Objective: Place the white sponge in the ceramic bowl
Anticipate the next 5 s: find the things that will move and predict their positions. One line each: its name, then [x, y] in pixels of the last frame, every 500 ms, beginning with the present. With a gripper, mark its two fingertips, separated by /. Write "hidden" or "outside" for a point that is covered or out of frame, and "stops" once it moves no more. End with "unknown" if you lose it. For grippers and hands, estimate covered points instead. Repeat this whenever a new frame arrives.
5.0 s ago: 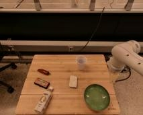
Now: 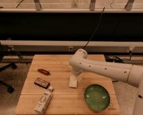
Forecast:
white sponge: [73, 82] [73, 82] [73, 82] [73, 82] [74, 81] [75, 81] [77, 80] [78, 80] [79, 79] [80, 79] [81, 79]
robot's right gripper: [79, 82]/[70, 71] [77, 83]/[68, 72] [77, 83]/[68, 73] [76, 84]/[67, 73] [76, 84]/[67, 74] [77, 85]/[67, 76] [76, 86]/[67, 78] [74, 84]/[70, 81] [73, 81]/[72, 80] [77, 79]/[76, 79] [80, 79]/[80, 79]

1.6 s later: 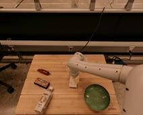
white sponge: [73, 82] [74, 81] [76, 81] [77, 80] [78, 80] [79, 79] [80, 79] [81, 79] [80, 79] [81, 79] [84, 79]
robot's right gripper: [76, 84]/[67, 73] [76, 85]/[67, 74] [77, 86]/[67, 76] [76, 86]/[68, 79] [73, 83]/[71, 82] [73, 81]/[72, 80] [77, 79]/[77, 79] [81, 80]/[80, 79] [80, 80]/[79, 79] [80, 80]/[79, 79] [83, 79]/[82, 78]

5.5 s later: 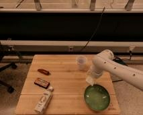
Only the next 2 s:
white sponge: [92, 79] [94, 85] [96, 90] [96, 93] [97, 100]
robot's right gripper: [91, 80]/[90, 79] [95, 88]/[93, 86] [99, 96]/[90, 86] [101, 98]/[88, 85] [101, 98]/[88, 85]

